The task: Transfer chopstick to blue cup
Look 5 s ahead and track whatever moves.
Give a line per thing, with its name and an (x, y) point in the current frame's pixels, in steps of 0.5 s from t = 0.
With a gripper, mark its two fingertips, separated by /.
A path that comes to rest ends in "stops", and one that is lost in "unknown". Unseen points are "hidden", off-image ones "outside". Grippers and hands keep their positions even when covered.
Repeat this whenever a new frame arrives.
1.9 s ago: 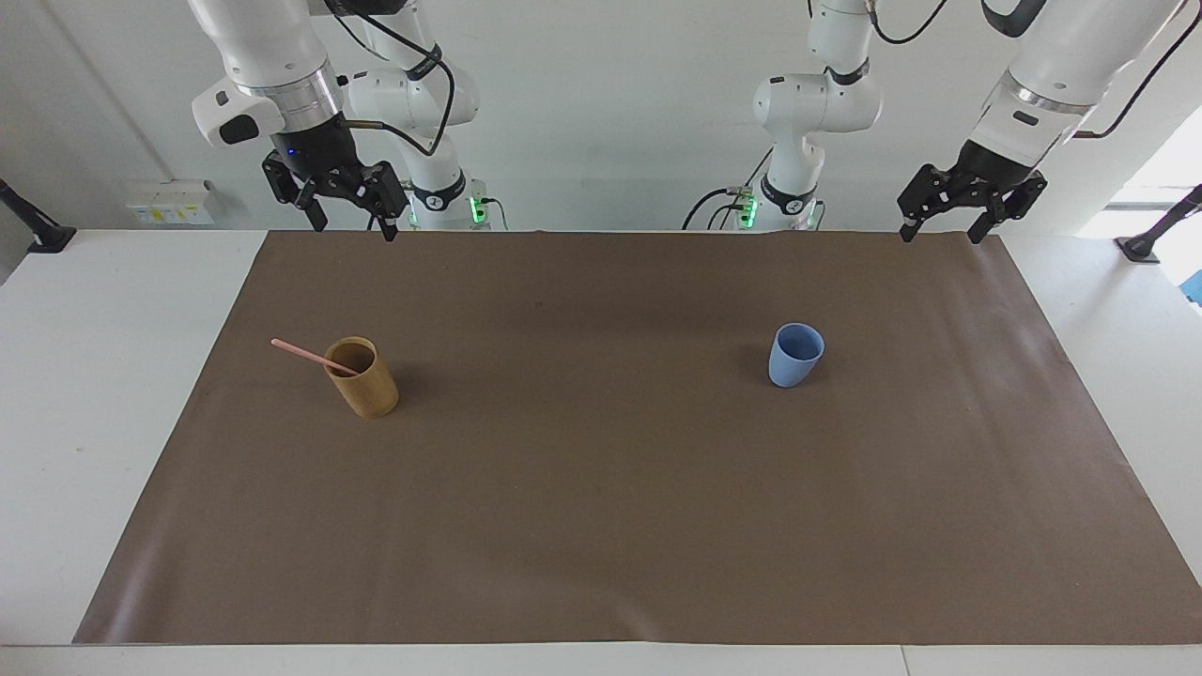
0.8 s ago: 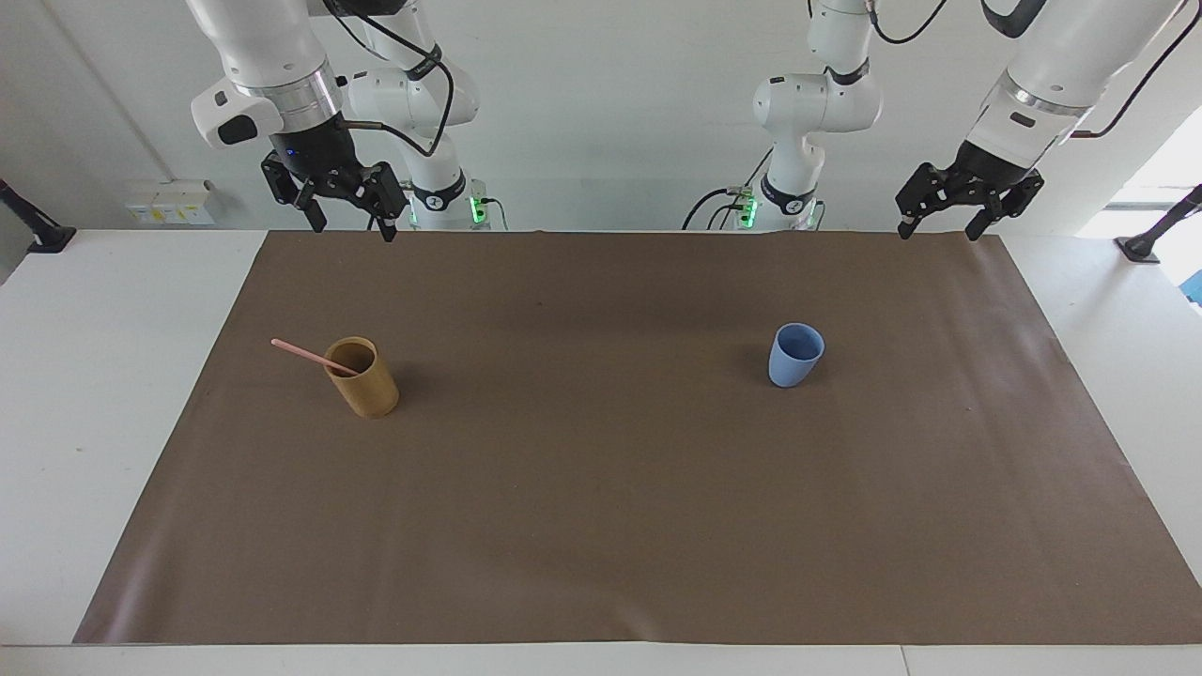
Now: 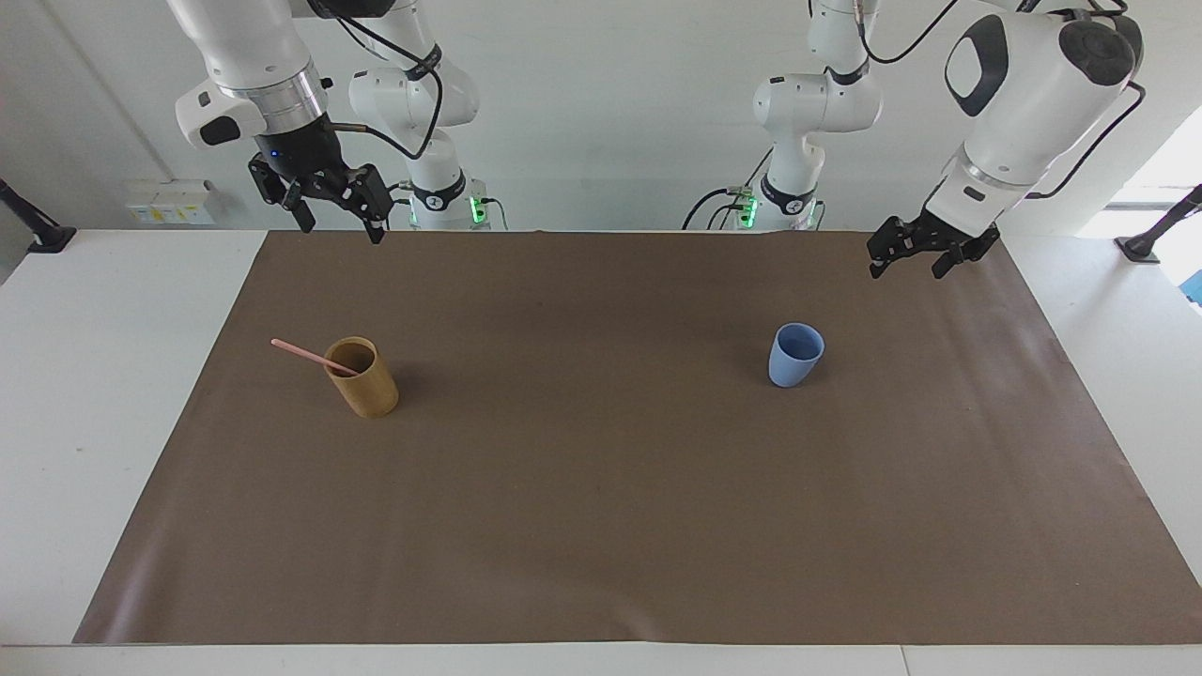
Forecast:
blue cup: (794, 355) (794, 355) (794, 355) (794, 355) (799, 357) (804, 343) (743, 337) (643, 363) (622, 364) stops
robot's left gripper: (880, 273)/(938, 273) (848, 318)/(900, 314) (803, 346)/(851, 340) (798, 351)/(841, 345) (818, 355)/(822, 355) (845, 336)/(847, 336) (764, 322)/(766, 322) (662, 356)/(664, 356) (638, 358)/(641, 358) (637, 361)/(639, 360) (631, 362)/(662, 354)
robot's right gripper: (312, 228)/(377, 238) (311, 228)/(376, 239) (311, 228)/(376, 239) (307, 229)/(371, 239) (306, 229)/(370, 240) (306, 229)/(370, 240) (305, 229)/(369, 240) (293, 232)/(358, 241) (292, 242)/(358, 249) (276, 263)/(343, 266) (252, 305)/(318, 300)

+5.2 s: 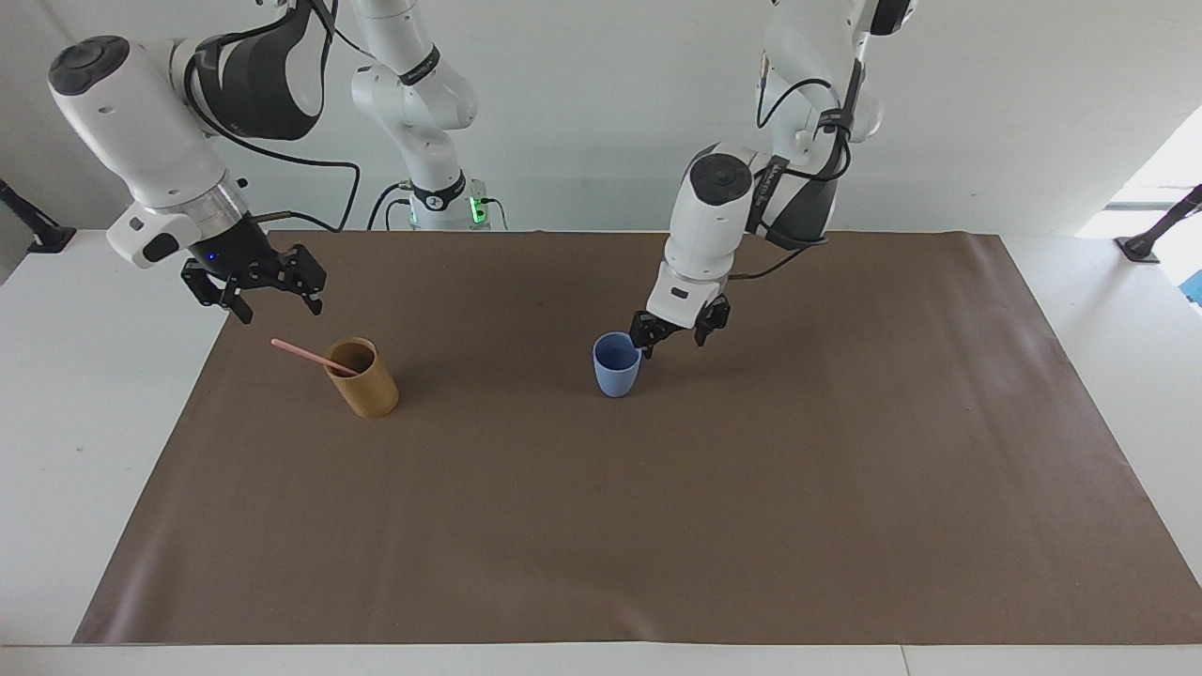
pink chopstick: (323, 361) (323, 361) (331, 357) (334, 336) (395, 305) (505, 285) (586, 280) (600, 295) (603, 330) (594, 347) (594, 342)
robot's left gripper: (649, 357)/(694, 346) (760, 338)/(814, 329) (851, 327)/(906, 325) (920, 282)/(980, 282) (937, 237)/(1002, 238) (931, 234)/(996, 235) (933, 222)/(998, 223) stops
robot's right gripper: (251, 319)/(316, 311) (265, 354)/(313, 341) (295, 342)/(301, 340) (297, 312)/(303, 310) (357, 256)/(363, 254) (485, 247)/(492, 245) (573, 241)/(580, 239) (593, 263)/(599, 261) (597, 288)/(618, 280) (566, 282)/(623, 262) (430, 233)/(497, 227)

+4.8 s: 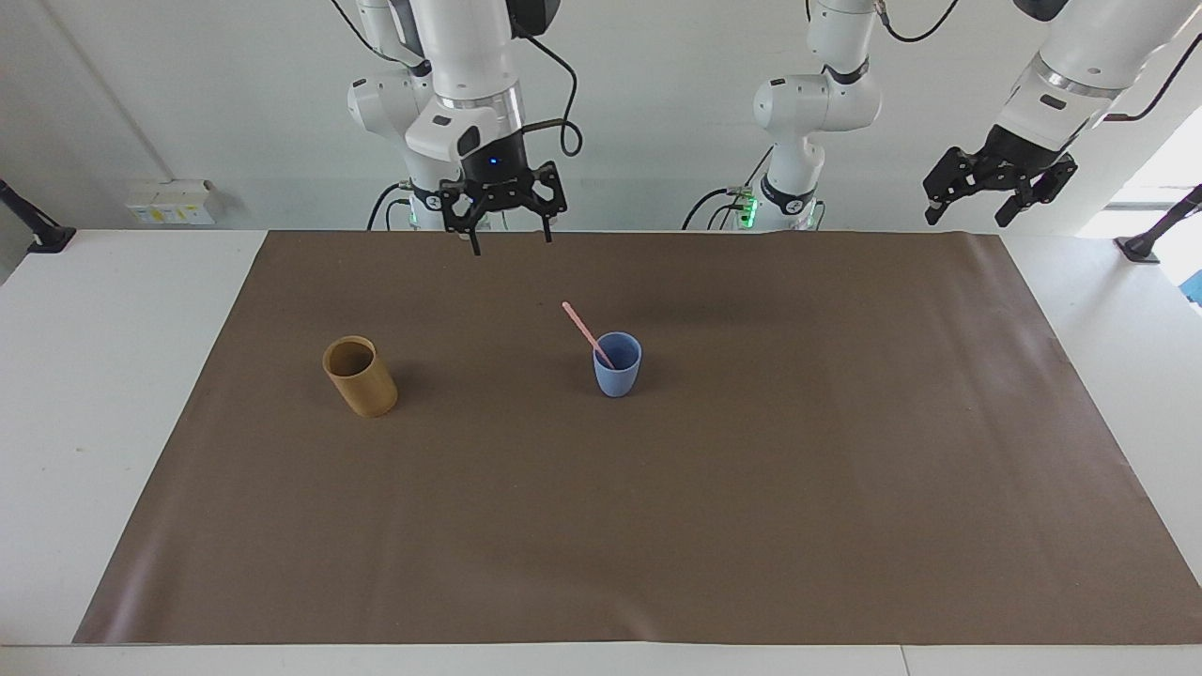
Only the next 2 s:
robot's right gripper: (473, 248)/(538, 237) (352, 205)/(420, 207) (298, 197)/(366, 206) stops

